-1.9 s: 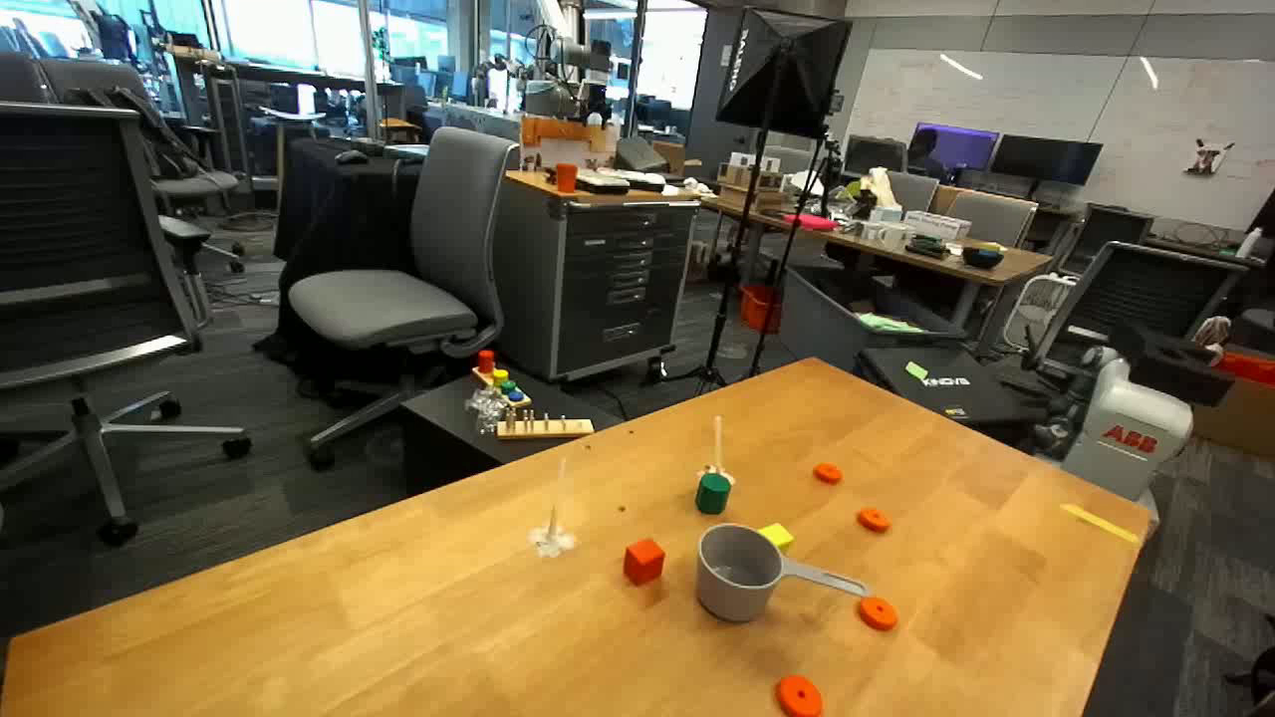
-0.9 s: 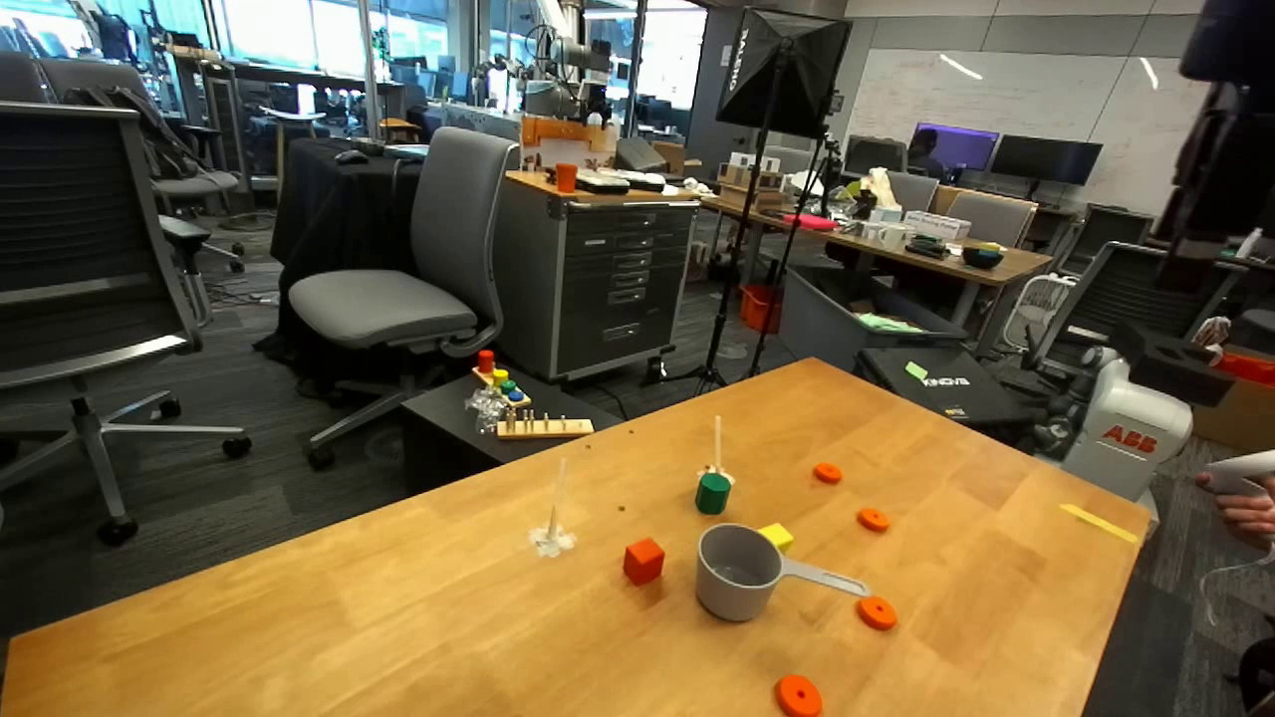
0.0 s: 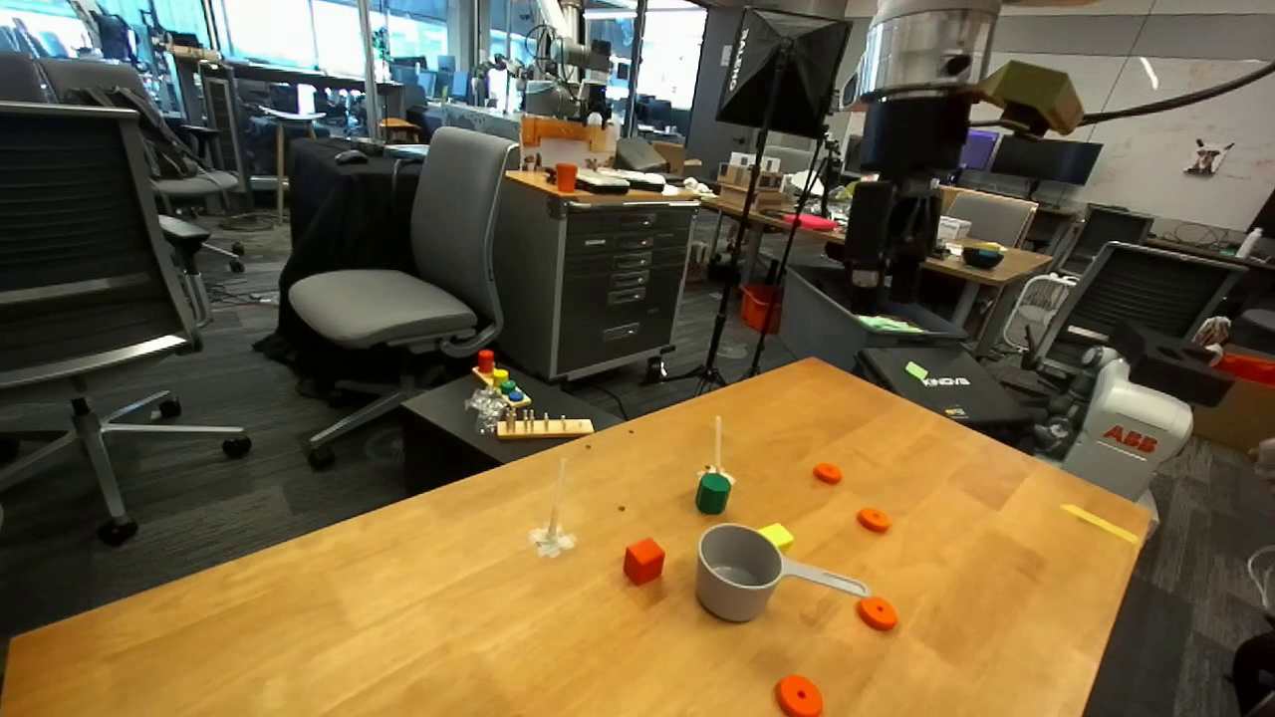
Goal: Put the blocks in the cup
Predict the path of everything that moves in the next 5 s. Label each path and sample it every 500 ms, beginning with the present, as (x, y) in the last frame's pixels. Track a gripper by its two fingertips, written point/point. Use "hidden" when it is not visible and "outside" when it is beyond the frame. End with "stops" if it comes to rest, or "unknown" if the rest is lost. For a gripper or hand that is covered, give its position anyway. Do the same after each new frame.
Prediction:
gripper: (901, 302)/(867, 314) (897, 305)/(861, 319) (858, 377)/(819, 396) (824, 406)/(780, 425) (814, 412)/(769, 432) (785, 401)/(742, 425) (742, 395)/(696, 418) (748, 408)/(704, 432) (753, 436)/(709, 461) (747, 441)/(705, 466) (744, 444)/(702, 470)

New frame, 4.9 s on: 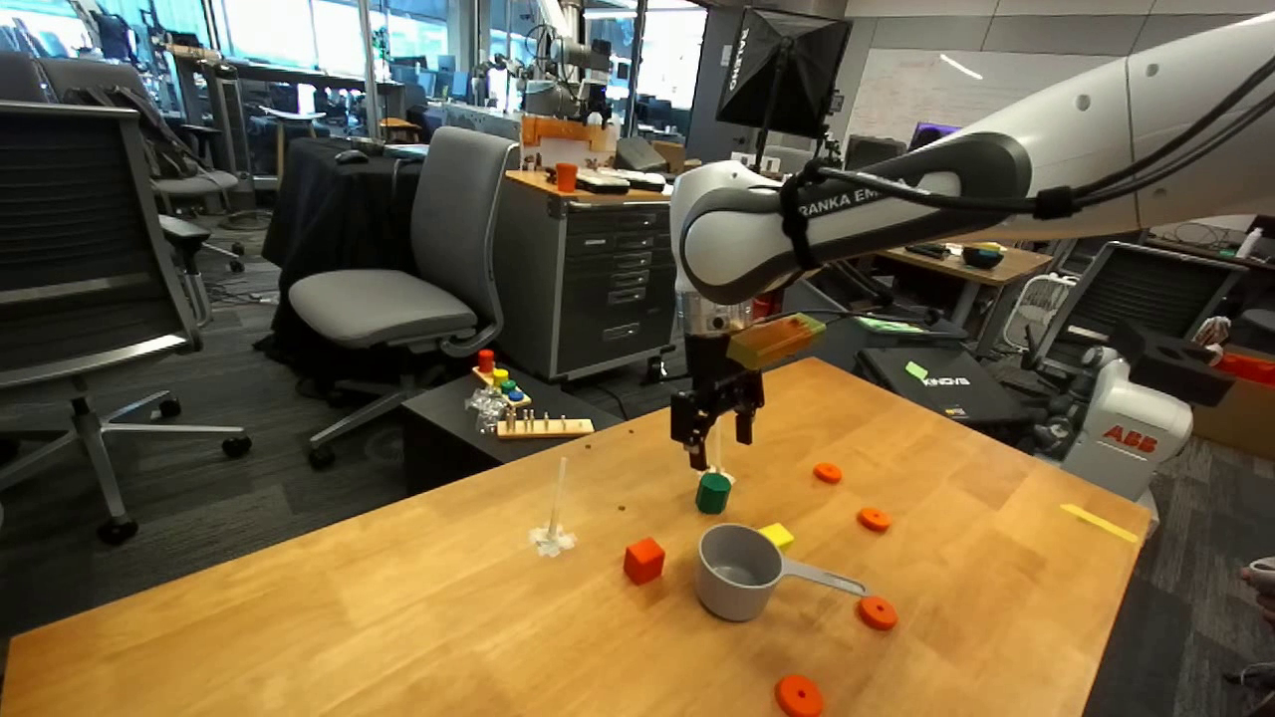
green cylinder block: (713, 492) (713, 492) (713, 490) (712, 487) (691, 460) (660, 449) (649, 465) (647, 490) (646, 515) (690, 493) (761, 477)
gripper: (745, 443)/(703, 468) (740, 457)/(698, 484) (728, 474)/(695, 496) (723, 475)/(703, 487) (706, 446)/(685, 456) (670, 424)/(648, 435) (659, 446)/(635, 457) (658, 501)/(632, 517) (658, 504)/(632, 523) (683, 464)/(656, 484) (768, 449)/(744, 468)

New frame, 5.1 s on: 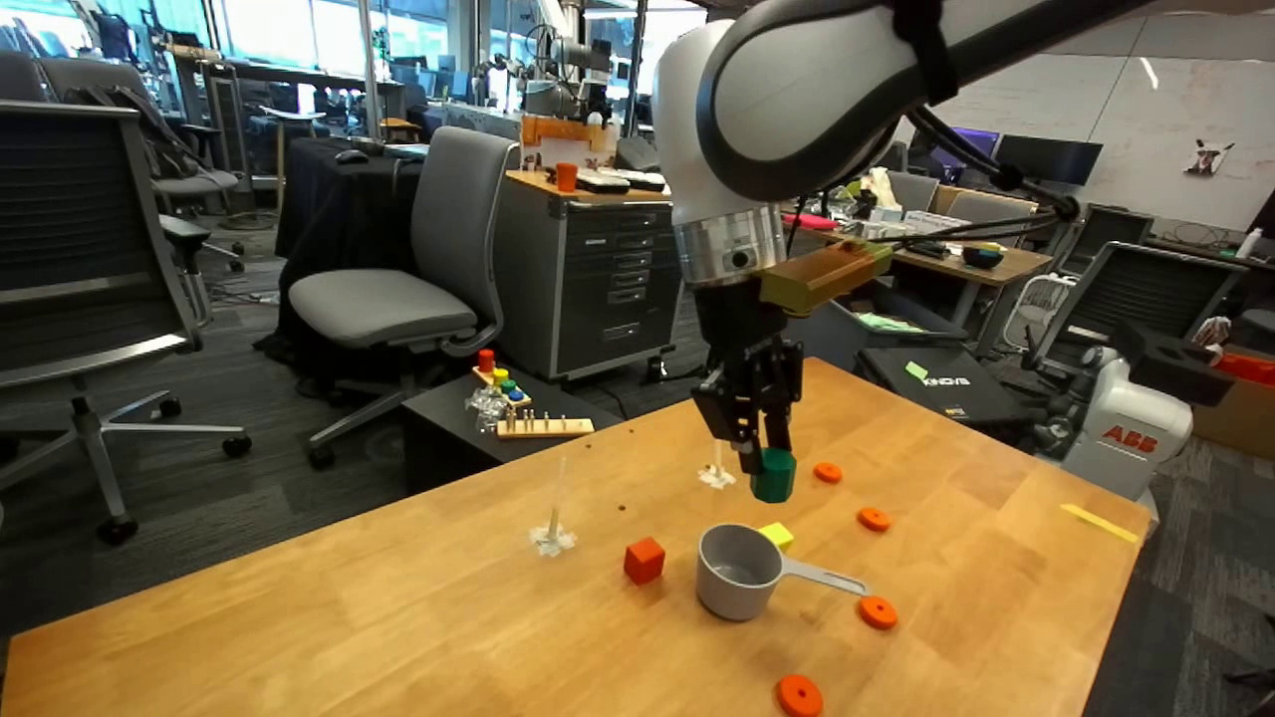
green cylinder block: (773, 476) (821, 531) (795, 518) (780, 512) (761, 510) (747, 546) (735, 578) stops
gripper: (780, 452)/(757, 471) (827, 509)/(806, 530) (801, 495)/(781, 518) (782, 488)/(763, 510) (766, 486)/(750, 509) (763, 490)/(747, 515) (771, 468)/(738, 517) (784, 457)/(748, 500) (824, 460)/(788, 492) (795, 432)/(746, 443) (795, 443)/(745, 456)

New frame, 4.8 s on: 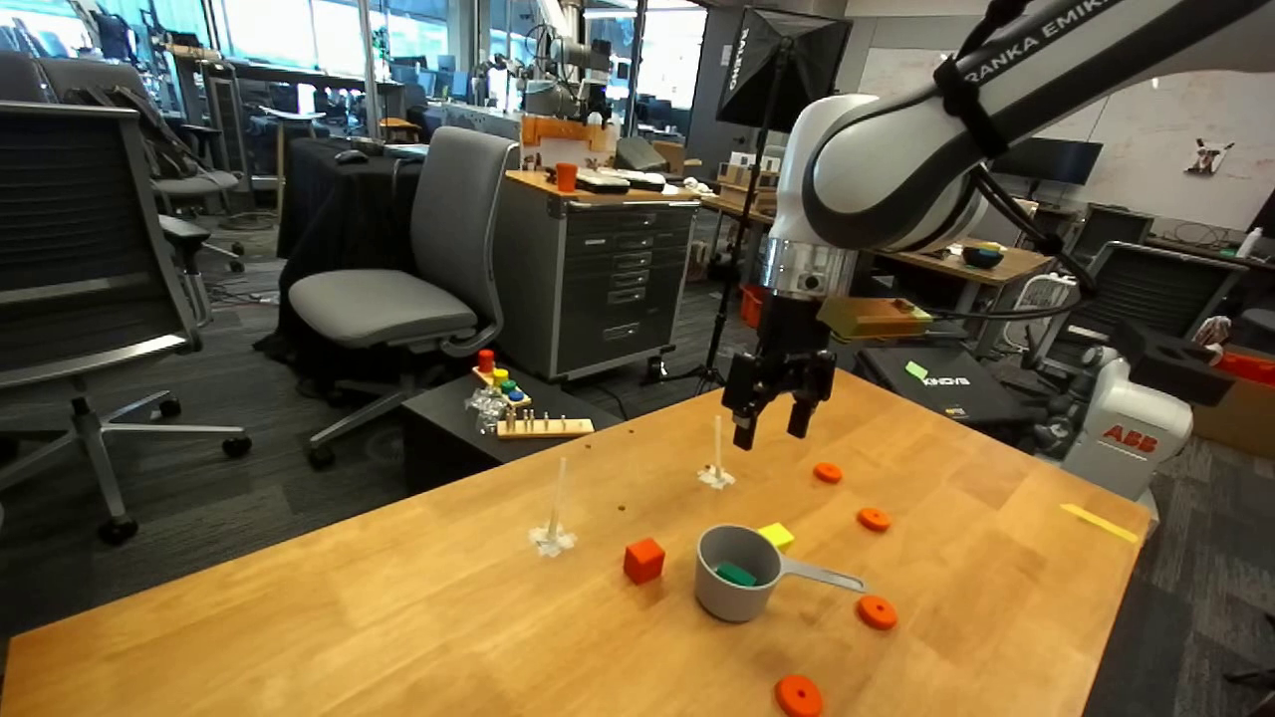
yellow block: (775, 540) (775, 540) (775, 540) (775, 540) (775, 539) (776, 538) (775, 534) (756, 521) (730, 513) (724, 520) (717, 528)
gripper: (795, 436)/(746, 449) (793, 470)/(742, 486) (799, 491)/(747, 509) (805, 506)/(752, 524) (808, 515)/(755, 533) (807, 523)/(756, 542) (791, 535)/(769, 543) (770, 520)/(748, 528) (735, 501)/(712, 511) (723, 492)/(700, 502) (731, 522)/(707, 534)

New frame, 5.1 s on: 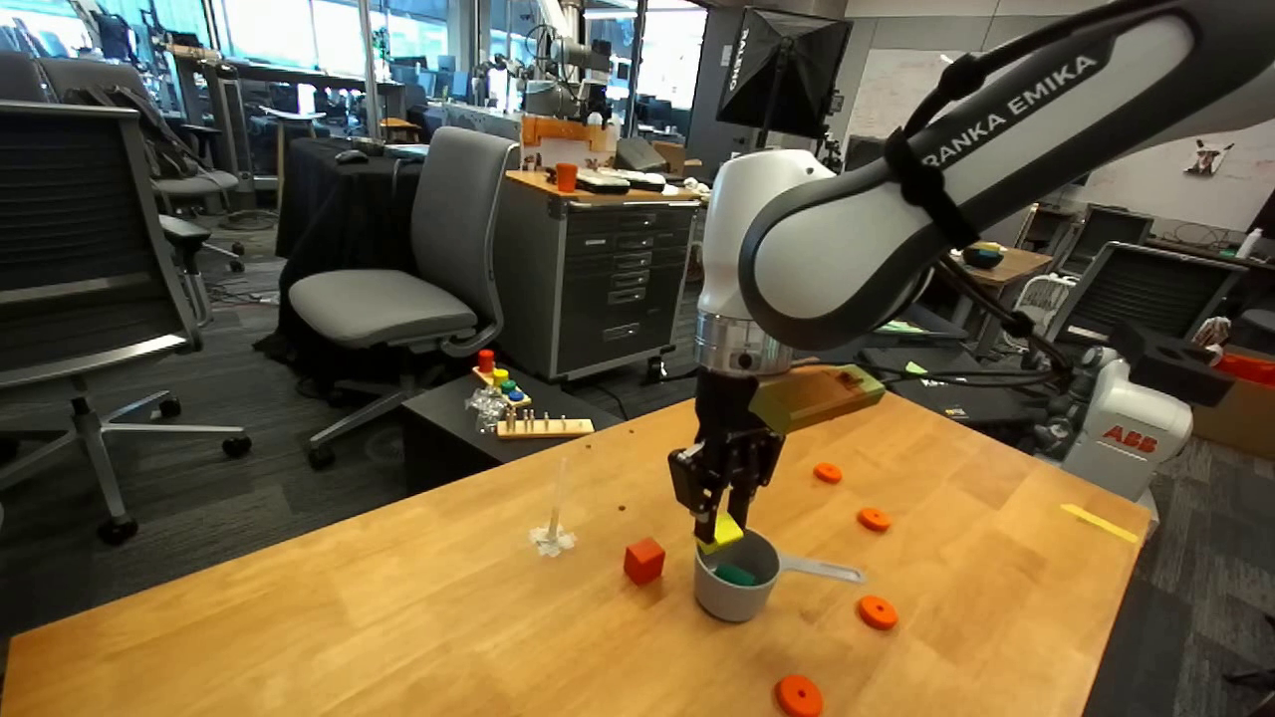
red cube block: (643, 560) (643, 560) (643, 560) (643, 560) (643, 560) (640, 562) (634, 552) (627, 525) (618, 486) (642, 514) (676, 539)
gripper: (734, 525)/(707, 538) (753, 511)/(695, 539) (744, 476)/(689, 505) (714, 469)/(662, 499) (684, 516)/(635, 552) (660, 558)/(618, 595) (648, 559)/(629, 576) (639, 524)/(618, 539) (631, 490)/(608, 503) (652, 513)/(628, 527) (688, 540)/(664, 556)

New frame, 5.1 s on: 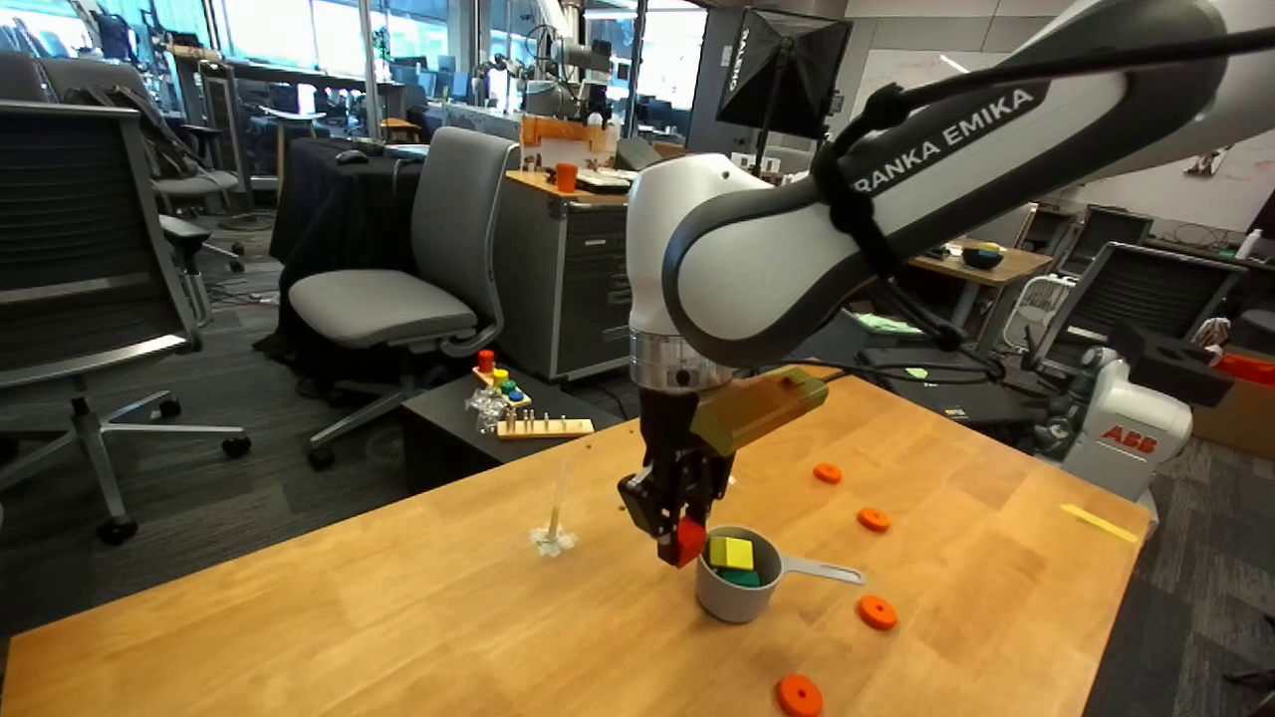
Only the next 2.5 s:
red cube block: (681, 542) (750, 565) (791, 558) (783, 540) (770, 544) (755, 568)
gripper: (694, 542)/(670, 558) (762, 568)/(739, 586) (801, 558)/(779, 575) (791, 541)/(769, 557) (785, 534)/(757, 554) (790, 507)/(735, 543)

